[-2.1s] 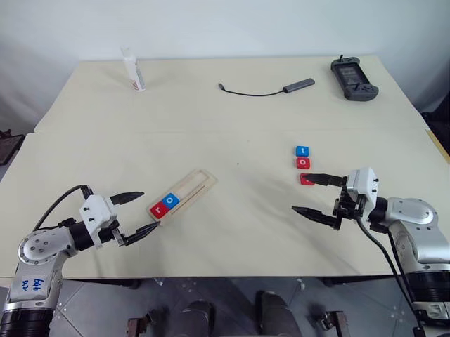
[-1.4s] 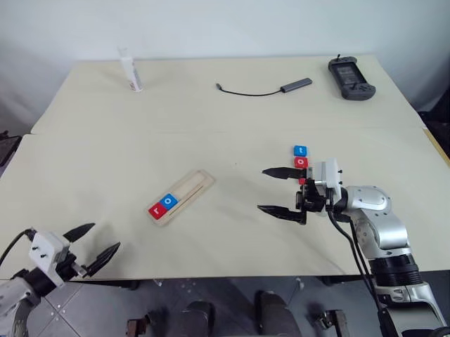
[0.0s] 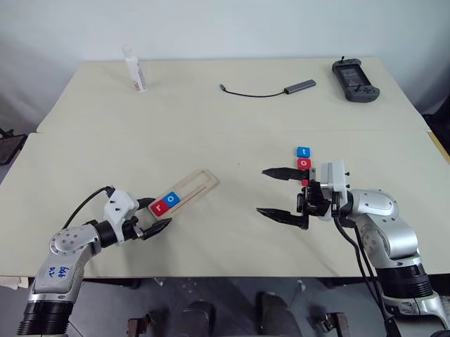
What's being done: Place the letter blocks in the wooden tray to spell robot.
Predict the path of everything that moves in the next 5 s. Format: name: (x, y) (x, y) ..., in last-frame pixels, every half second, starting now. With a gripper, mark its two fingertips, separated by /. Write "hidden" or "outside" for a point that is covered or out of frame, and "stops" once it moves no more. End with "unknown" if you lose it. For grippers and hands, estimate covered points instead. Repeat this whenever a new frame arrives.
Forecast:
wooden tray: (184, 197) (214, 202) (243, 208) (253, 210) (250, 209) stops
red letter r block: (160, 208) (186, 207) (214, 205) (226, 205) (222, 205) stops
blue letter o block: (172, 199) (200, 202) (229, 205) (240, 206) (236, 206) stops
red letter b block: (308, 180) (311, 181) (312, 181) (309, 180) (303, 178) (307, 179) (306, 178) hidden (326, 197) (325, 208) (324, 208)
left gripper: (155, 199)/(172, 218) (185, 196)/(194, 221) (212, 194)/(215, 223) (214, 191)/(217, 220) (191, 178)/(198, 210) (195, 183)/(205, 214) (195, 183)/(207, 214) (202, 183)/(212, 215) (216, 185)/(224, 219) stops
right gripper: (262, 172)/(256, 209) (287, 180)/(280, 216) (324, 191)/(310, 224) (349, 188)/(327, 214) (345, 149)/(320, 166) (314, 157)/(297, 166) (312, 161)/(295, 168) (314, 177)/(302, 180) (332, 194)/(316, 197) (332, 200)/(308, 207) (333, 190)/(322, 216)

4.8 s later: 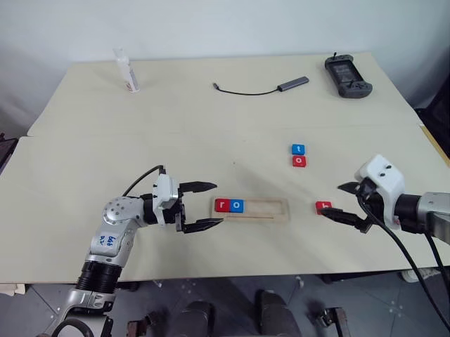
red letter b block: (324, 208) (324, 208) (319, 206) (267, 201) (257, 205) (256, 206) (252, 206) (249, 206) stops
left gripper: (217, 185)/(224, 219) (217, 190)/(223, 225) (215, 193)/(221, 230) (204, 196)/(213, 230) (201, 196)/(212, 230) (201, 193)/(212, 227) (200, 191)/(211, 225) (200, 190)/(211, 223) (200, 186)/(211, 219) (200, 183)/(210, 214) (201, 180)/(213, 212)
right gripper: (337, 187)/(320, 210) (328, 195)/(326, 224) (319, 199)/(317, 214) (267, 194)/(266, 208) (254, 189)/(251, 215) (267, 196)/(265, 206) (262, 202)/(261, 206) (267, 200)/(264, 204) (295, 178)/(282, 187) (323, 157)/(300, 170) (316, 149)/(295, 157)

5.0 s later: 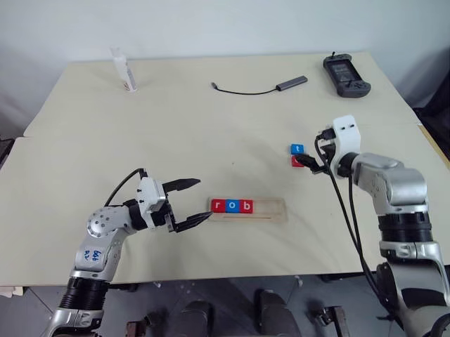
red letter o block: (298, 161) (298, 161) (296, 160) (309, 172) (312, 198) (314, 210) (316, 212) (294, 198) (266, 202) (263, 206) (264, 206)
left gripper: (201, 180)/(213, 212) (202, 183)/(214, 214) (202, 182)/(214, 214) (207, 183)/(219, 215) (214, 184)/(222, 217) (214, 191)/(221, 224) (214, 197)/(221, 232) (210, 194)/(218, 229) (205, 193)/(214, 227) (202, 191)/(212, 226) (202, 189)/(213, 223)
right gripper: (316, 149)/(295, 157) (309, 154)/(290, 159) (302, 157)/(289, 162) (315, 172)/(302, 176) (324, 195)/(302, 203) (317, 200)/(304, 221) (310, 204)/(308, 220) (287, 191)/(286, 206) (260, 195)/(258, 210) (259, 189)/(256, 212) (275, 203)/(274, 210)

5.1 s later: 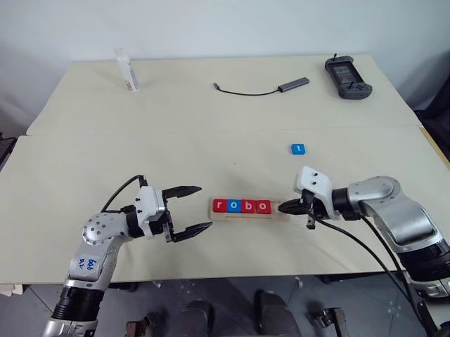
red letter o block: (264, 206) (262, 206) (260, 206) (257, 206) stops
blue letter t block: (298, 149) (298, 149) (297, 149) (296, 149) (296, 148) (294, 148) (299, 164) (305, 185) (312, 206) (314, 206) (297, 198)
left gripper: (202, 188)/(213, 223) (201, 186)/(212, 220) (200, 184)/(211, 216) (198, 181)/(210, 212) (198, 179)/(210, 210) (198, 178)/(211, 209) (202, 178)/(215, 209) (203, 179)/(215, 210) (204, 180)/(215, 211) (205, 187)/(214, 222) (201, 185)/(212, 220)
right gripper: (278, 206)/(278, 209) (299, 200)/(290, 206) (329, 190)/(310, 201) (359, 181)/(329, 197) (316, 152)/(296, 159) (301, 147)/(287, 151) (308, 159)/(296, 169) (320, 174)/(308, 194) (331, 190)/(319, 219) (314, 192)/(313, 217) (298, 190)/(298, 206)

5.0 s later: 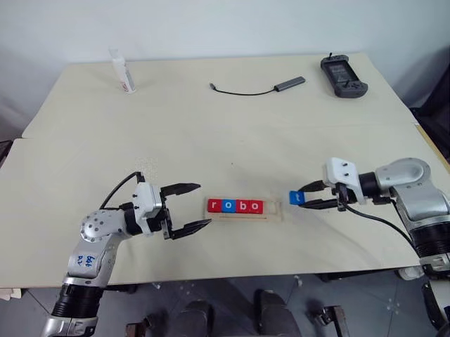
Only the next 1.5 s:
blue letter t block: (297, 198) (274, 207) stops
left gripper: (201, 185)/(212, 220) (200, 187)/(212, 220) (198, 187)/(211, 220) (191, 190)/(205, 223)
right gripper: (298, 190)/(298, 206) (275, 199)/(274, 215) (281, 191)/(279, 221) (303, 187)/(297, 216)

